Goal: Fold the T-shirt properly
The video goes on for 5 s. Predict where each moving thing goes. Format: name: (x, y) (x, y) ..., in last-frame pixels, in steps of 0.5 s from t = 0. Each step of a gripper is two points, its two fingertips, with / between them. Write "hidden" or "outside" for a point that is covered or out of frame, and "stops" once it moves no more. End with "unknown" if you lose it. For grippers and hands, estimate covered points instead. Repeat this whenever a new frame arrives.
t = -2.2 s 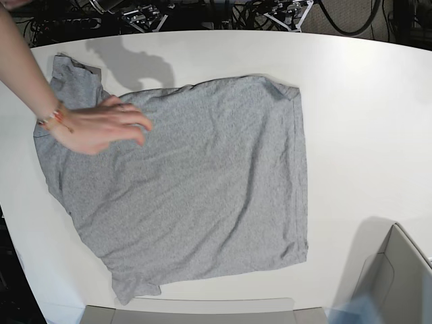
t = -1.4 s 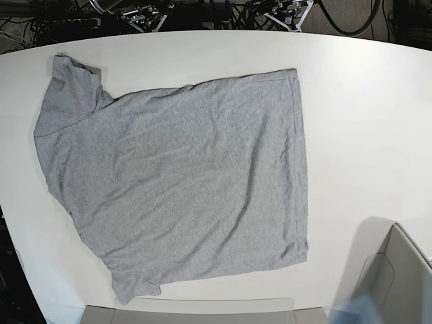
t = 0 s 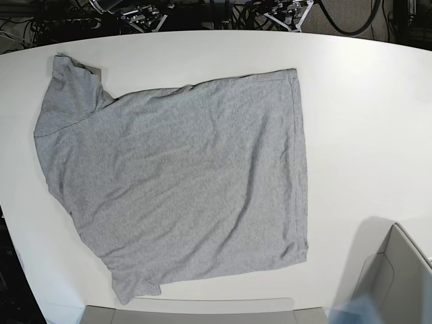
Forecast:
robot's left gripper: (280, 14)/(280, 14) (280, 14)/(280, 14) (280, 14)/(280, 14) (280, 14)/(280, 14) (280, 14)/(280, 14) (280, 14)/(280, 14) (280, 14)/(280, 14) (283, 12)/(283, 12) outside outside outside
robot's right gripper: (151, 19)/(151, 19) (151, 19)/(151, 19) (151, 19)/(151, 19) (151, 19)/(151, 19) (151, 19)/(151, 19) (151, 19)/(151, 19) (151, 19)/(151, 19) (151, 13)/(151, 14) outside outside outside

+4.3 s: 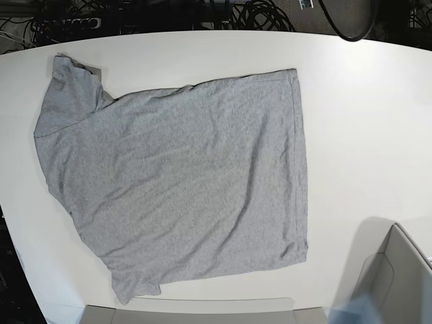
robot's left gripper: outside outside outside outside (315, 2)/(304, 0) (312, 44)/(301, 42) (303, 62)/(293, 58) (299, 71)/(289, 68) (290, 77)/(279, 74) (276, 87)/(255, 84) (296, 84)/(281, 87)
robot's right gripper: outside outside outside outside outside (62, 20)/(53, 20) (50, 57)/(42, 54) (64, 86)/(56, 82) (66, 77)/(58, 73) (64, 75)/(57, 71) (63, 73)/(55, 69)

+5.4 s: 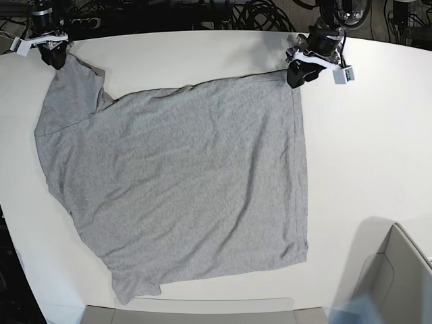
grey T-shirt: (177, 176) (177, 176) (177, 176) (177, 176) (177, 176) (177, 176) (177, 172) (187, 162) (196, 159) (199, 167) (204, 178)
robot's left gripper: (297, 75)/(284, 78) (279, 81)/(269, 82) (276, 77)/(275, 77) (276, 77)/(275, 77) (276, 76)/(275, 76) (276, 76)/(275, 76) (277, 77)/(276, 77) (316, 74)/(315, 74) (322, 65)/(321, 65) (332, 89)/(331, 89) (335, 100)/(334, 101)
robot's right gripper: (56, 68)/(49, 64) (55, 67)/(48, 63) (50, 63)/(50, 63) (57, 62)/(51, 58) (67, 68)/(63, 63) (68, 83)/(65, 77) (57, 71)/(57, 71) (68, 75)/(68, 74) (63, 94)/(62, 93) (67, 116)/(66, 116) (66, 143)/(65, 143)

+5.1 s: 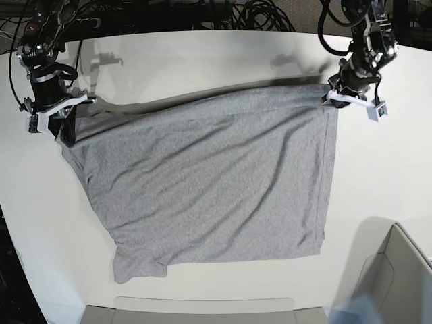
grey T-shirt: (205, 180) (202, 189) (202, 192) (202, 196) (201, 198) (201, 198) (201, 198) (201, 198) (201, 198) (196, 196) (195, 195)
robot's left gripper: (327, 102)/(326, 103) (333, 137)/(332, 138) (328, 158)/(327, 159) (323, 176)/(321, 176) (324, 175)/(322, 176) (319, 173)/(307, 177) (327, 161)/(314, 165) (327, 142)/(314, 146) (327, 143)/(314, 146) (326, 142)/(313, 146) (325, 137)/(306, 142)
robot's right gripper: (65, 144)/(64, 144) (63, 166)/(62, 166) (74, 190)/(73, 190) (72, 208)/(71, 208) (77, 212)/(76, 212) (94, 217)/(79, 221) (67, 166)/(52, 166) (74, 145)/(60, 144) (68, 149)/(67, 149) (40, 169)/(39, 169) (46, 161)/(45, 161)

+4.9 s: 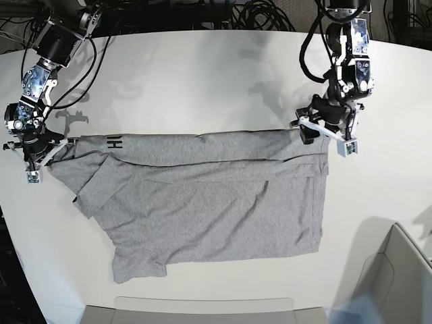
grey T-shirt: (195, 195) (195, 195) (195, 195) (194, 194) (194, 193) (199, 182) (204, 156) (201, 141) (199, 137) stops
robot's left gripper: (317, 135)/(297, 138) (329, 127)/(315, 135) (305, 140)/(299, 144) (309, 140)/(308, 140) (310, 137)/(309, 137) (319, 113)/(318, 114) (331, 87)/(331, 88) (332, 70)/(332, 70) (339, 60)/(330, 61) (349, 50)/(339, 50) (365, 49)/(354, 50)
robot's right gripper: (44, 163)/(43, 163) (48, 158)/(47, 158) (47, 159)/(47, 159) (38, 163)/(37, 163) (44, 172)/(43, 172) (48, 144)/(47, 144) (47, 111)/(46, 111) (39, 92)/(38, 92) (37, 92)/(28, 93) (34, 106)/(23, 106) (27, 108)/(16, 107)

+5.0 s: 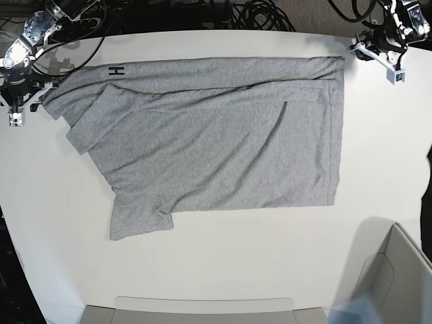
grey T-shirt: (198, 134) (198, 134) (198, 134) (200, 134) (203, 134) (205, 134) (205, 134) (204, 135) (203, 136) (198, 150) (193, 166)
robot's left gripper: (365, 49)/(354, 50) (349, 127)/(338, 127) (333, 124)/(321, 124) (332, 124)/(321, 124) (331, 120)/(320, 120) (331, 121)/(320, 121) (331, 119)/(320, 119) (331, 119)/(320, 119) (325, 116)/(314, 116) (308, 107)/(297, 106) (307, 97)/(296, 96)
robot's right gripper: (27, 108)/(16, 107) (55, 185)/(42, 187) (108, 188)/(97, 192) (111, 181)/(110, 181) (158, 170)/(157, 170) (152, 191)/(139, 202) (104, 180)/(90, 183) (130, 184)/(118, 185) (101, 228)/(100, 228) (98, 273)/(97, 273) (118, 281)/(102, 281)

